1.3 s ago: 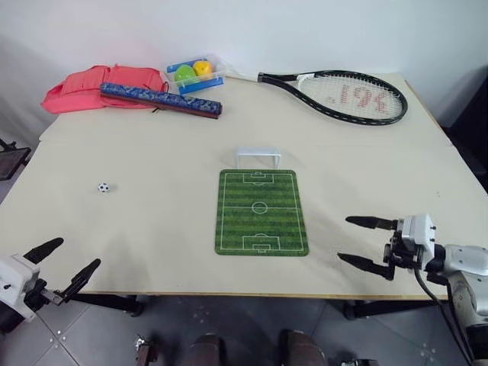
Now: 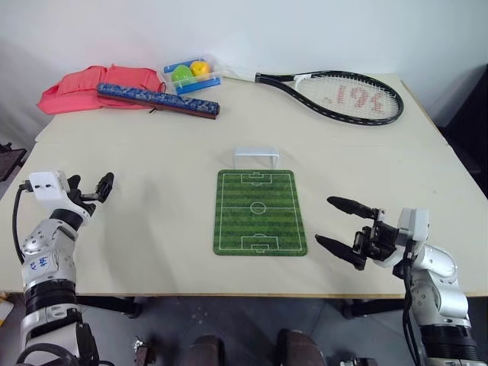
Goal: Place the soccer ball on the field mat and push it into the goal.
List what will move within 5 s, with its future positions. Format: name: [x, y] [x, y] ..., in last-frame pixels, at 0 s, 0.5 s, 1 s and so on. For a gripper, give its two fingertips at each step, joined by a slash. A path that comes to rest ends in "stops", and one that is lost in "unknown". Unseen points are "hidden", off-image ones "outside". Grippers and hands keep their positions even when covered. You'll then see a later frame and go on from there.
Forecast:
small black and white soccer ball: [101, 188] hidden [219, 213] [263, 232] [271, 239] [269, 239] [269, 240] [270, 243] [270, 244] [269, 243] hidden
left gripper: [79, 176]/[112, 173] [100, 182]/[116, 181] [199, 202]/[204, 212] [269, 226]/[272, 239] [276, 233]/[279, 246] [275, 232]/[280, 253] [274, 225]/[279, 249] [249, 244]/[252, 263] [256, 259]/[258, 269] [278, 236]/[280, 242] [274, 191]/[277, 196]
right gripper: [327, 199]/[315, 236] [330, 207]/[316, 242] [351, 218]/[338, 256] [365, 250]/[353, 292] [364, 251]/[355, 292] [362, 246]/[352, 288] [356, 245]/[346, 285] [352, 242]/[343, 282] [356, 241]/[348, 282] [361, 238]/[350, 276] [371, 221]/[346, 249]

